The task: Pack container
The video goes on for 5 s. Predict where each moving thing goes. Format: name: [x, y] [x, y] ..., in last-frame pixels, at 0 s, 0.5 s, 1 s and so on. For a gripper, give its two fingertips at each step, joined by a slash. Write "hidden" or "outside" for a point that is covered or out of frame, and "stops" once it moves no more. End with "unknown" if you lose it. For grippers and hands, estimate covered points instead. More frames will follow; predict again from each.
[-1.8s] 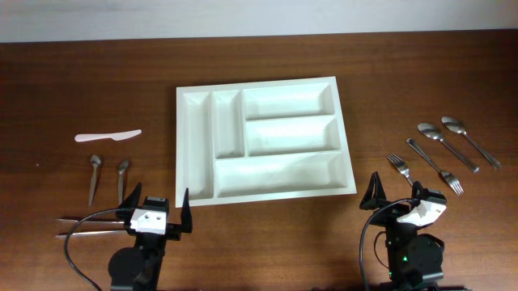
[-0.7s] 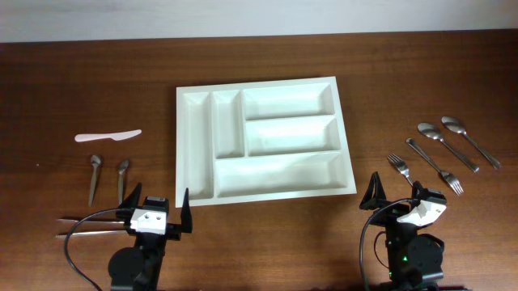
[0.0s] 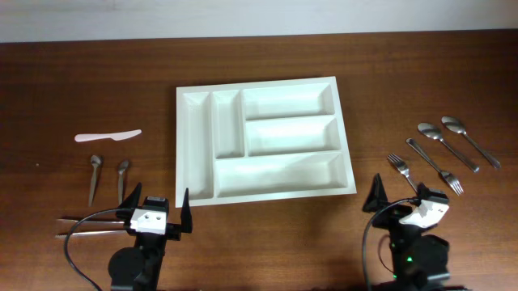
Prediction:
metal fork: [413, 185] [413, 185] [413, 185] [413, 185] [413, 185] [413, 185] [413, 185] [413, 186] [409, 183] [382, 154] [341, 108]
robot's right gripper: [378, 176]/[419, 185] [416, 173]/[472, 178] [400, 168]/[443, 152] [410, 177]/[449, 171] [404, 182]/[439, 172] [395, 193]/[426, 183] [401, 190]/[426, 182] [408, 187]/[420, 183] [406, 183]/[406, 183] [416, 115]/[416, 115] [329, 73]/[329, 74]

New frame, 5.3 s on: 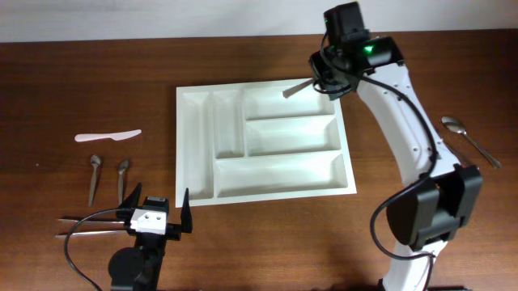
metal fork: [316, 81] [290, 97] [281, 103] stops
metal fork: hidden [435, 167] [435, 167] [435, 167] [435, 167] [435, 167] [435, 167] [435, 167] [435, 167] [433, 164] [410, 106]
robot's right gripper: [319, 78]/[319, 78] [289, 91]/[289, 93] [302, 78]/[309, 104] [440, 94]/[479, 109] [440, 153]/[473, 145] [415, 175]/[444, 159] [411, 176]/[436, 157] [412, 176]/[437, 157] [418, 173]/[433, 161] [427, 163]/[427, 163] [424, 85]/[424, 85]

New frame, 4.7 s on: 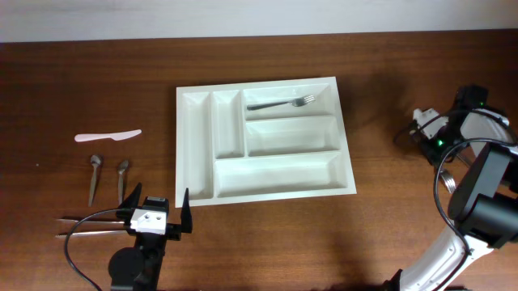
metal fork: [433, 162] [394, 70] [351, 88] [309, 106] [291, 113] stops
large metal spoon: [448, 146] [448, 146] [448, 146] [448, 146] [448, 146] [448, 146] [448, 146] [448, 146] [445, 147] [411, 121] [370, 88]
robot's right gripper: [429, 155]/[429, 155] [387, 57]/[387, 58] [309, 71]/[309, 71] [298, 85]/[300, 94] [380, 56]/[402, 83] [441, 144]/[475, 138] [436, 164]/[464, 152] [439, 166]/[467, 153] [448, 155]/[449, 154] [426, 128]/[427, 128] [363, 83]/[363, 83]

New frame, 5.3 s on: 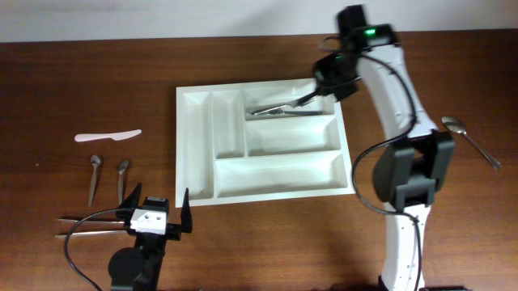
large metal spoon: [325, 91] [291, 119] [287, 134] stops
large metal spoon: [470, 141] [470, 141] [470, 141] [470, 141] [470, 141] [470, 141] [470, 141] [466, 146] [454, 126] [418, 117] [396, 124]
robot's right gripper: [315, 93]/[315, 94] [295, 124]/[295, 124] [300, 112]/[305, 133] [400, 94]/[437, 104] [456, 133]/[491, 126] [453, 151]/[483, 141] [452, 155]/[481, 145] [463, 149]/[468, 148] [455, 129]/[455, 129] [421, 53]/[424, 54] [399, 71]/[429, 85]

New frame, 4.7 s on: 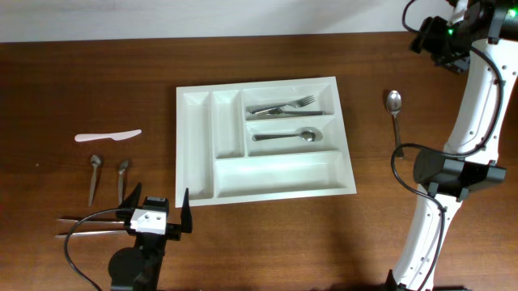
large metal spoon: [396, 124] [396, 124] [396, 124] [396, 124] [396, 124] [396, 124] [398, 124] [401, 104] [360, 82] [311, 93] [290, 121]
robot's right gripper: [412, 47]/[438, 61] [388, 106]/[418, 116] [380, 130]/[409, 137] [385, 125]/[413, 126] [384, 126]/[412, 127] [384, 128]/[412, 129] [397, 129]/[398, 129] [400, 113]/[400, 113] [363, 76]/[363, 76] [289, 97]/[289, 97] [293, 120]/[293, 121]

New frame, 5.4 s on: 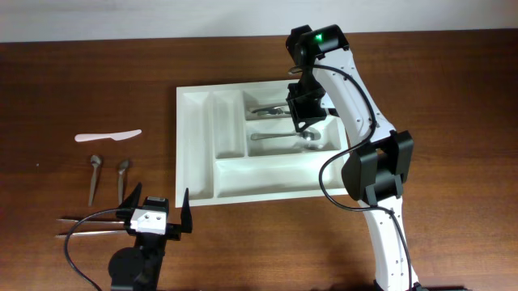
robot's left gripper: [141, 184]/[185, 189] [141, 184]/[185, 189] [139, 185]/[183, 189] [111, 181]/[161, 179] [82, 161]/[129, 140] [83, 237]/[91, 192] [95, 240]/[101, 201] [109, 237]/[115, 201] [117, 246]/[124, 210] [120, 243]/[125, 206] [122, 247]/[127, 213]
robot's right gripper: [296, 123]/[298, 131] [362, 80]/[385, 108] [463, 86]/[503, 104] [456, 105]/[496, 119] stops

